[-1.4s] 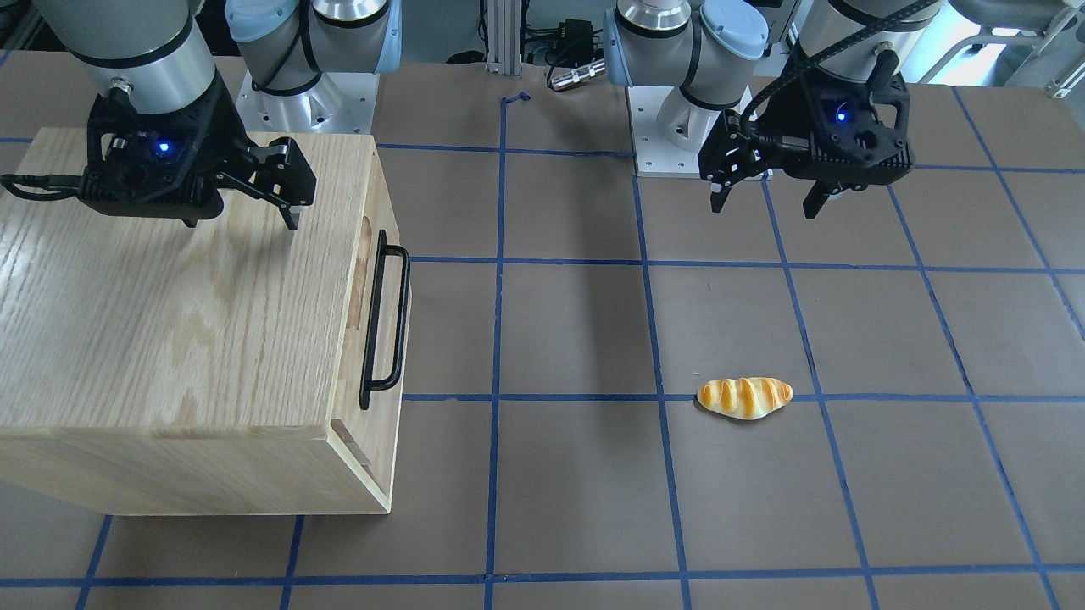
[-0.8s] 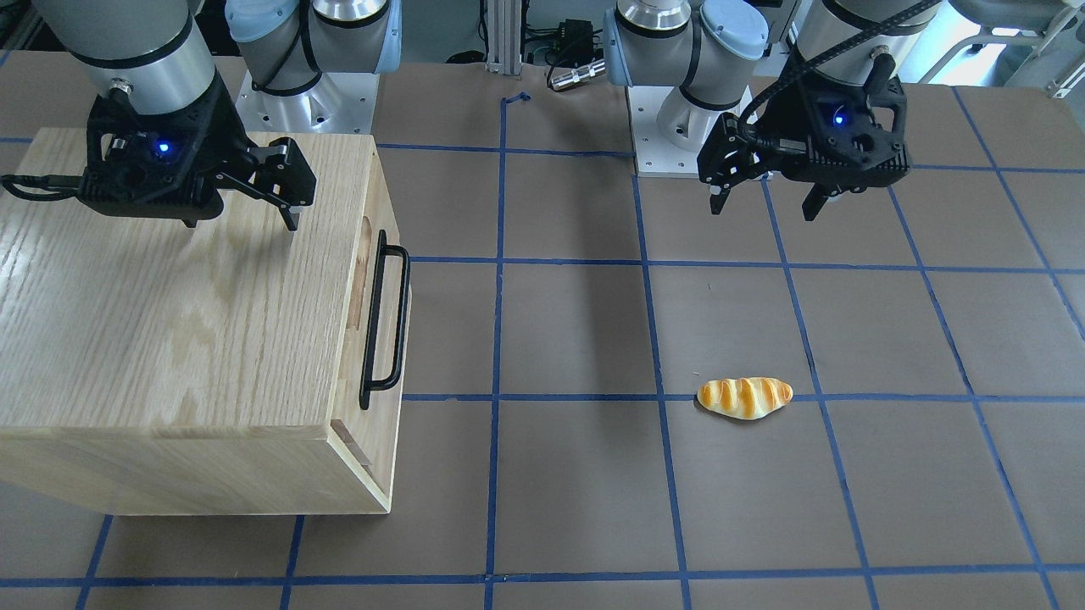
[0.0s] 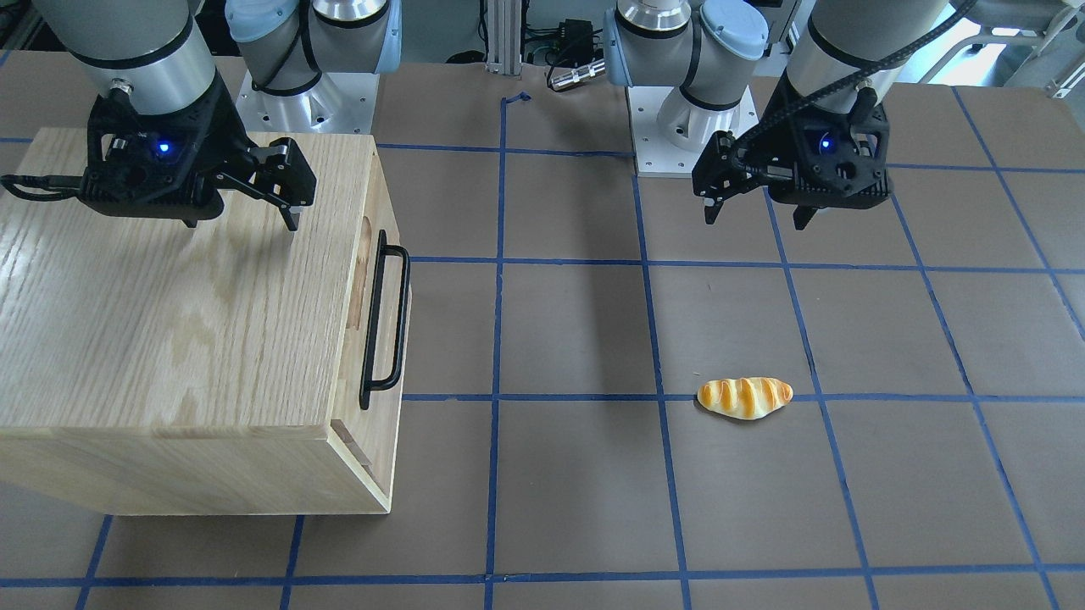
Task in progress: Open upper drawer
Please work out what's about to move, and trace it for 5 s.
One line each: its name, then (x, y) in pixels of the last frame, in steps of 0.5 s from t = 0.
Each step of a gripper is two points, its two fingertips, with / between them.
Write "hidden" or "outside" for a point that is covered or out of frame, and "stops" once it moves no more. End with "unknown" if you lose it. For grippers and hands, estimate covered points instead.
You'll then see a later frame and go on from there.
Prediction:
upper wooden drawer with black handle: (258, 315) (258, 315) (258, 315) (258, 315) (258, 315) (258, 315) (268, 315) (280, 315) (292, 315) (321, 315) (351, 315)
robot's left gripper: (792, 225)/(711, 221) (758, 266)/(679, 270) (606, 314)/(529, 317) (491, 319)/(415, 312) (464, 323)/(389, 314) (461, 330)/(386, 321) (465, 334)/(392, 326) (478, 338)/(405, 329) (503, 340)/(429, 331) (535, 344)/(462, 335) (569, 340)/(496, 331)

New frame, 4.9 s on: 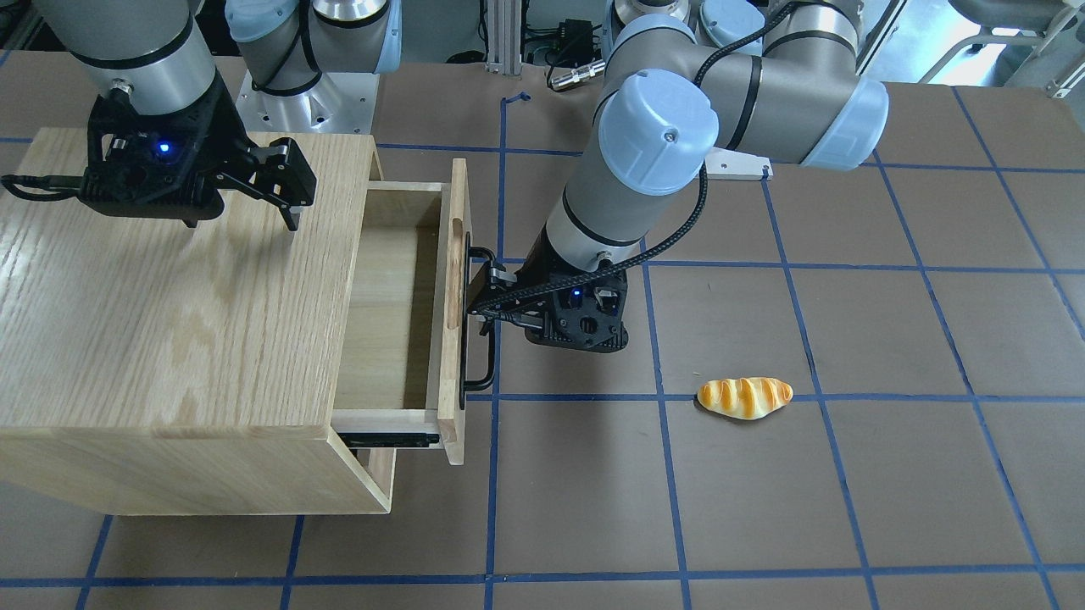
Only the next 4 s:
upper wooden drawer with black handle: (344, 315) (370, 315) (397, 315) (422, 315) stops
robot's left gripper: (559, 340)/(485, 331) (594, 342)/(522, 334) (623, 344)/(551, 336) (640, 345)/(568, 338) (650, 341)/(577, 333) (704, 310)/(629, 304) (782, 245)/(698, 239) (784, 229)/(697, 223) (787, 224)/(700, 218)

